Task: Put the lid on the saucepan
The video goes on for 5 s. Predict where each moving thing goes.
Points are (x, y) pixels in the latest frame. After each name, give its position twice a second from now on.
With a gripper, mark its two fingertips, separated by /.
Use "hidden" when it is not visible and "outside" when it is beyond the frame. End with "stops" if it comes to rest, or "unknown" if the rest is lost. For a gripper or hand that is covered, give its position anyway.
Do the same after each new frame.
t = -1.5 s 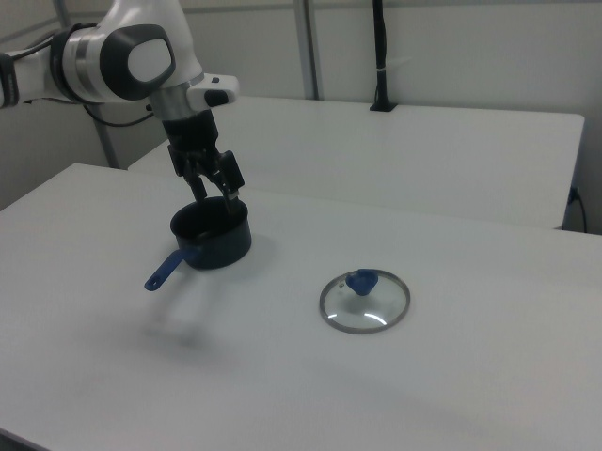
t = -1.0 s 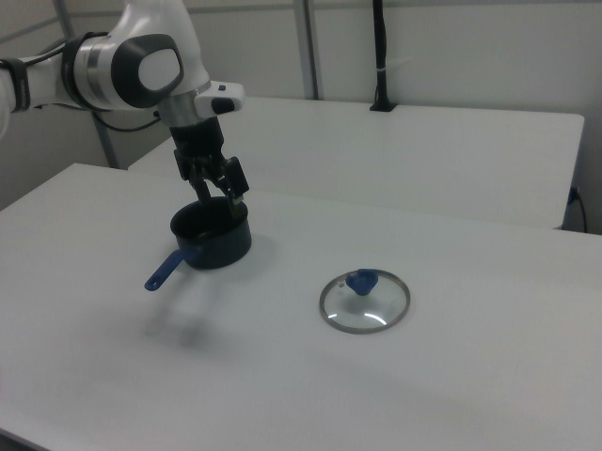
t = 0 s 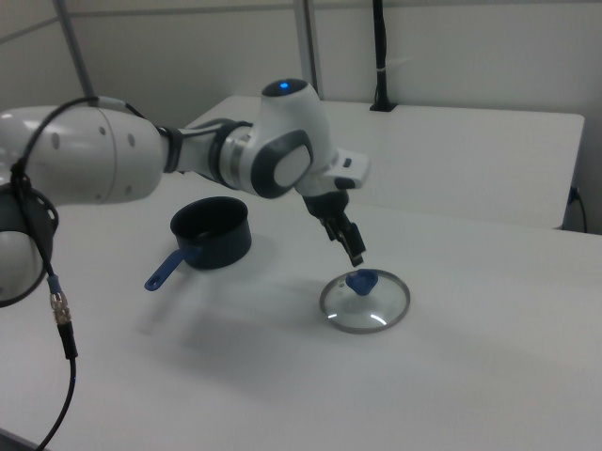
glass lid with blue knob: (365, 300) (365, 300) (365, 300) (353, 289) (323, 260) (293, 232) (251, 215) (215, 213) (207, 212) stops
gripper: (356, 261)/(334, 238) (381, 287)/(360, 263) (379, 291)/(358, 269) (375, 292)/(359, 276) (373, 286)/(357, 271) (338, 234)/(321, 224) (257, 195)/(240, 188) (220, 206)/(203, 201) (214, 204)/(197, 199) (214, 204)/(197, 198) (213, 185)/(187, 175)

